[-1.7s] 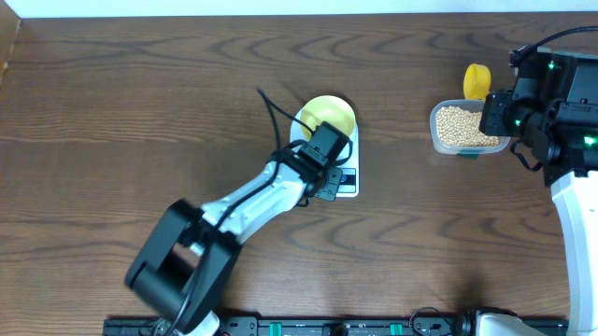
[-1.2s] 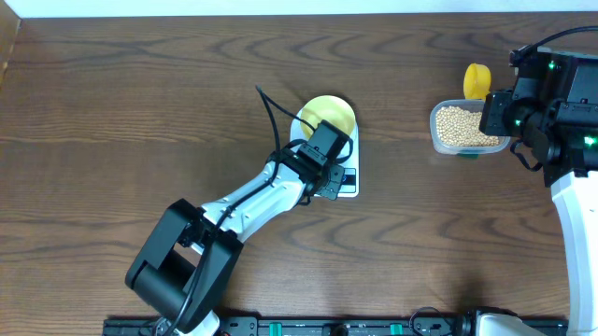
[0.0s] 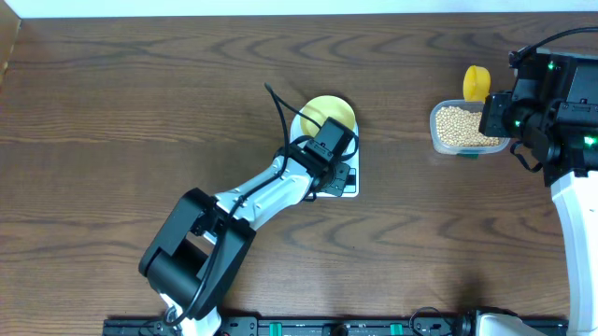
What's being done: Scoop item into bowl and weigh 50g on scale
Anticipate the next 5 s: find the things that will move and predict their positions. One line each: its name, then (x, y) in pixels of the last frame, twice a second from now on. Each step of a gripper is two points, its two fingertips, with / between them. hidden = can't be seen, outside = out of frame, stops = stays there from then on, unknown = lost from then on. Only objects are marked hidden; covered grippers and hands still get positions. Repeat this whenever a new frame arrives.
yellow measuring scoop: (478, 87) (478, 89) (483, 88) (496, 83) (509, 78) (517, 38) (507, 30) (479, 49) (473, 50) stops
robot's left gripper: (329, 178)/(330, 178) (320, 178)/(323, 179) (237, 153)/(264, 155) (227, 154)/(273, 160) (226, 154)/(272, 160) (226, 155)/(272, 160) (226, 154)/(272, 159) (264, 160)/(289, 159) (274, 169)/(317, 174) (286, 175)/(328, 183) (284, 167)/(327, 171)
robot's right gripper: (488, 102)/(488, 102) (488, 102)/(488, 102) (488, 102)/(488, 102) (490, 98)/(490, 98) (517, 94)/(517, 94) (524, 54)/(524, 54) (520, 49)/(520, 49) (488, 75)/(488, 75) (488, 70)/(488, 70) stops

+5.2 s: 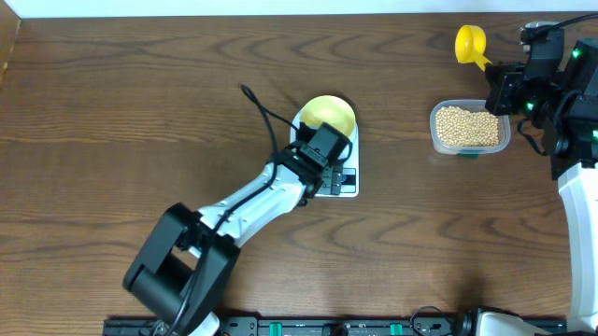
yellow measuring scoop: (473, 49) (473, 49) (473, 49) (473, 49) (473, 50) (473, 50) (472, 51) (474, 52) (479, 50) (484, 48) (486, 44)
robot's left gripper: (287, 170)/(329, 175) (288, 170)/(330, 176) (289, 171)/(330, 177) (285, 171)/(327, 177) (285, 171)/(327, 177) (286, 172)/(328, 179) (286, 173)/(327, 180) (295, 173)/(340, 181) (243, 150)/(298, 158) (238, 156)/(293, 165) (238, 156)/(293, 165)

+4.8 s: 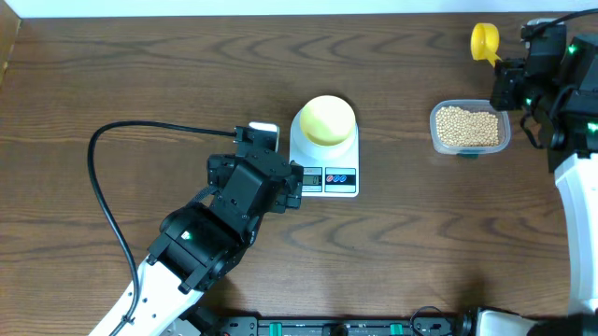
yellow measuring scoop: (487, 46) (485, 43) (485, 43) (485, 43) (490, 28) (488, 24) (466, 55) (459, 68) stops
robot's left gripper: (238, 156)/(293, 165) (238, 156)/(293, 165) (238, 156)/(293, 165) (238, 156)/(293, 165) (238, 156)/(293, 165) (238, 156)/(293, 165) (238, 156)/(293, 165) (242, 151)/(297, 161) (232, 146)/(279, 166) (262, 149)/(295, 180) (249, 142)/(287, 171)
robot's right gripper: (498, 66)/(498, 66) (496, 62)/(496, 62) (496, 62)/(496, 62) (496, 62)/(496, 62) (501, 51)/(501, 51) (499, 46)/(499, 46) (479, 70)/(479, 70) (474, 83)/(474, 83) stops

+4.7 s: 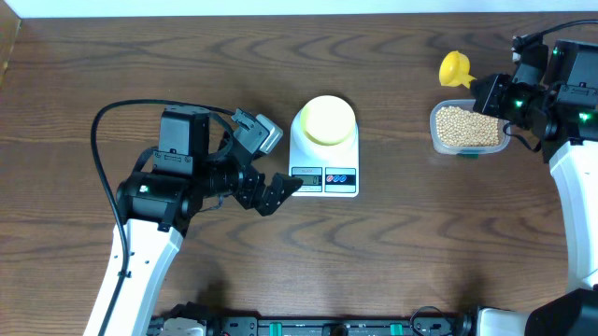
yellow measuring scoop: (458, 72) (458, 73) (458, 74) (457, 74) (458, 70) (462, 71) (464, 70) (466, 60) (473, 66) (485, 91) (488, 110)
robot's left gripper: (268, 150)/(300, 183) (242, 141)/(282, 168) stops
robot's right gripper: (473, 85)/(473, 85) (473, 87)/(473, 87) (473, 87)/(473, 87) (472, 88)/(472, 88) (474, 84)/(474, 84) (478, 84)/(478, 84) (478, 84)/(478, 84) (479, 83)/(479, 83) (475, 83)/(475, 83) (501, 98)/(501, 98) (496, 121)/(496, 121)

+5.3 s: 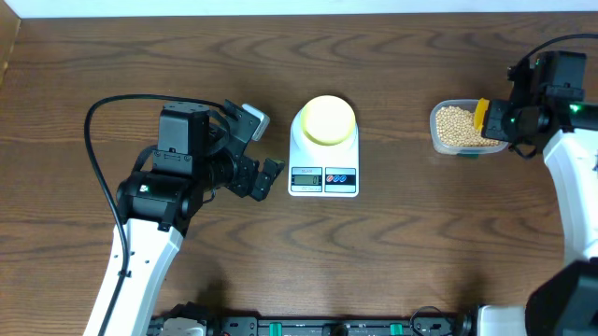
yellow measuring scoop: (485, 116) (478, 123) (471, 125) (468, 127) (466, 129) (479, 127) (491, 127) (496, 120) (469, 113) (432, 108) (396, 104)
robot's right gripper: (492, 122)/(492, 122) (476, 131)/(476, 131) (474, 133)/(474, 133) (482, 141)/(482, 141) (483, 145)/(483, 145) (501, 148)/(501, 148) (515, 150)/(515, 150) (524, 146)/(524, 146) (503, 140)/(503, 140) (458, 135)/(458, 135) (430, 124)/(430, 124)

